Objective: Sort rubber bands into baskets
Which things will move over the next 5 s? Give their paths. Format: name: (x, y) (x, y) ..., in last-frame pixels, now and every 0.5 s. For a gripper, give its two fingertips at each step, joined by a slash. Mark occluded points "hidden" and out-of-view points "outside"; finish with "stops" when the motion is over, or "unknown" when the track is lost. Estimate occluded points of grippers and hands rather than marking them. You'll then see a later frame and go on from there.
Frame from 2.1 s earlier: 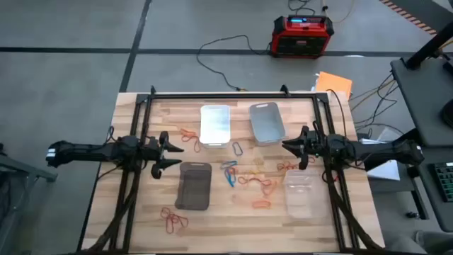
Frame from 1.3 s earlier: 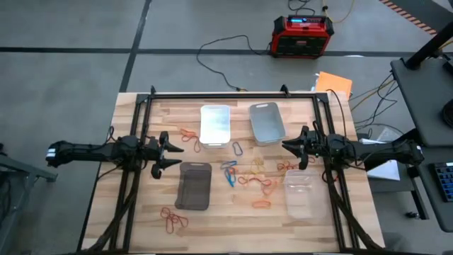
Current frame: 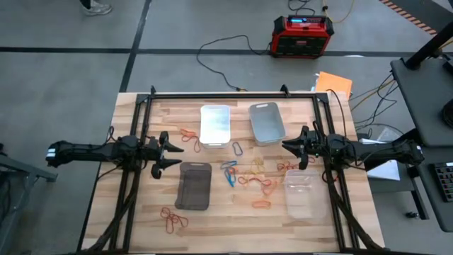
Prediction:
robot's left gripper: (184, 152)/(182, 161) (184, 152)/(182, 161) (184, 152)/(182, 161) (184, 152)/(182, 161) (184, 152)/(182, 161) (179, 148)/(175, 155) (170, 133)/(166, 140) (183, 139)/(184, 146) (181, 133)/(184, 141) stops
robot's right gripper: (281, 147)/(281, 145) (281, 147)/(281, 145) (281, 147)/(281, 145) (281, 147)/(281, 145) (281, 147)/(281, 145) (281, 143)/(281, 141) (276, 140)/(276, 138) (265, 152)/(266, 150) (266, 158)/(268, 156) (259, 165)/(260, 163) (258, 165)/(260, 162)

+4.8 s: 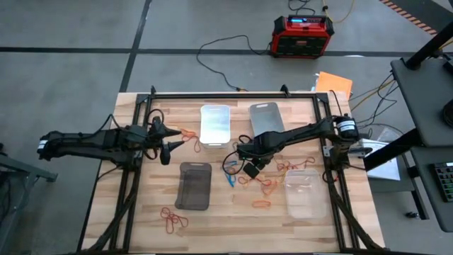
robot's right gripper: (259, 165)/(261, 163) (255, 166)/(258, 162) (256, 166)/(257, 164) (255, 164)/(255, 164) (247, 149)/(247, 149) (248, 114)/(248, 114) (261, 105)/(261, 105) (264, 112)/(264, 112) (267, 117)/(267, 117) (266, 125)/(266, 125) (266, 125)/(267, 123)

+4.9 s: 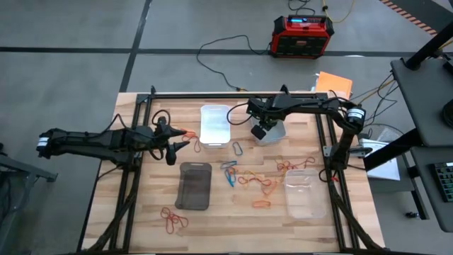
robot's left gripper: (187, 133)/(190, 142) (187, 134)/(190, 142) (188, 136)/(190, 144) (189, 142)/(191, 150) (180, 143)/(183, 151) (184, 134)/(187, 142) (179, 126)/(180, 135) (182, 126)/(182, 134) (183, 127)/(183, 134) (183, 128)/(183, 135) (182, 130)/(182, 131)
robot's right gripper: (266, 125)/(267, 124) (262, 125)/(265, 122) (245, 146)/(246, 141) (245, 162)/(245, 156) (246, 159)/(247, 153) (249, 157)/(249, 151) stops

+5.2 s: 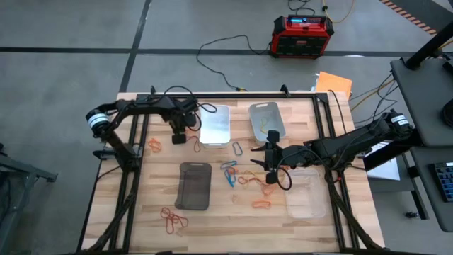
orange rubber band: hidden hidden (190, 164) (194, 174) (197, 179) hidden hidden (193, 178) stops
robot's left gripper: (181, 130)/(181, 130) (180, 122)/(180, 122) (185, 156)/(185, 156) (188, 179)/(188, 179) (189, 181)/(189, 181) (188, 179)/(188, 179) (188, 176)/(188, 181) (197, 174)/(196, 180) (192, 164)/(192, 170) (193, 158)/(193, 164) (194, 153)/(194, 159)
robot's right gripper: (251, 159)/(251, 151) (251, 159)/(251, 151) (250, 159)/(250, 151) (249, 159)/(250, 151) (249, 159)/(250, 151) (249, 160)/(250, 152) (249, 159)/(250, 152) (243, 163)/(244, 156) (231, 166)/(232, 159) (234, 155)/(238, 150) (233, 153)/(236, 149)

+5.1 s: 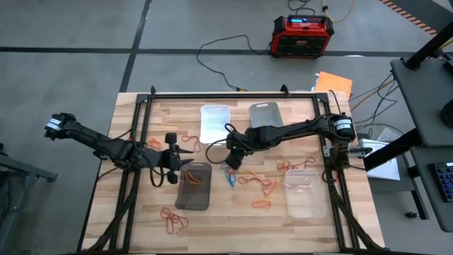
robot's right gripper: (233, 153)/(236, 149) (239, 156)/(239, 151) (239, 158)/(239, 153) (239, 158)/(239, 157) (240, 160)/(240, 159) (261, 174)/(261, 174) (292, 182)/(292, 182) (303, 189)/(303, 189) (305, 191)/(306, 190) (297, 190)/(300, 185) (261, 173)/(262, 166)

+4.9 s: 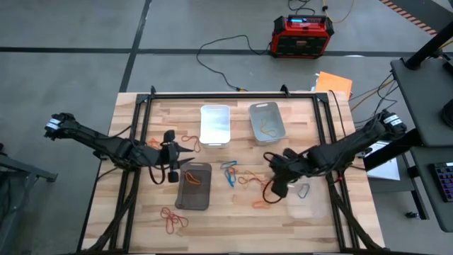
robot's left gripper: (194, 152)/(194, 157) (182, 149)/(184, 154) (176, 148)/(179, 152) (165, 155)/(168, 158) (163, 144)/(164, 145) (159, 143)/(161, 144) (158, 145)/(161, 147) (157, 143)/(161, 145) (155, 147)/(159, 149) (158, 148)/(158, 148) (161, 143)/(161, 143)
robot's right gripper: (268, 178)/(270, 172) (255, 148)/(257, 142) (257, 139)/(259, 136) (247, 139)/(248, 136) (245, 141)/(246, 138) stops

